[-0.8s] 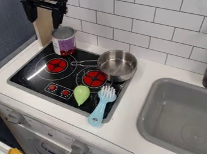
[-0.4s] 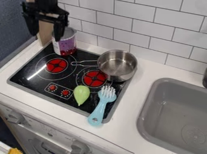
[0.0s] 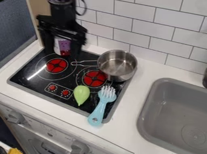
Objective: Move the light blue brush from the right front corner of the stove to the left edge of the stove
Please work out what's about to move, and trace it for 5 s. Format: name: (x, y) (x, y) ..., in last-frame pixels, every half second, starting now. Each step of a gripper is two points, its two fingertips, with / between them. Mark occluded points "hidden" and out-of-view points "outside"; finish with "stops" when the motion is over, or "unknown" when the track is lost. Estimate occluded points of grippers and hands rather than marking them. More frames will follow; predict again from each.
light blue brush: (102, 105) (102, 105) (102, 105) (102, 105) (105, 106) (108, 106) (91, 86) (70, 61) (43, 40) (24, 49) (24, 60)
black robot gripper: (49, 54)/(74, 60) (62, 74)/(86, 84) (75, 93)/(98, 109) (86, 108)/(107, 124) (93, 111)/(109, 123) (96, 112)/(109, 122) (80, 91)/(92, 100) (60, 66)/(71, 73) (33, 44)/(46, 53) (14, 54)/(24, 59) (14, 65)/(25, 70)

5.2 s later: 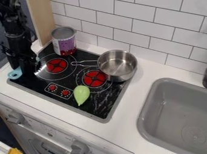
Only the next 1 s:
black robot gripper: (16, 69)/(27, 75) (12, 67)/(29, 74) (15, 63)/(34, 71)

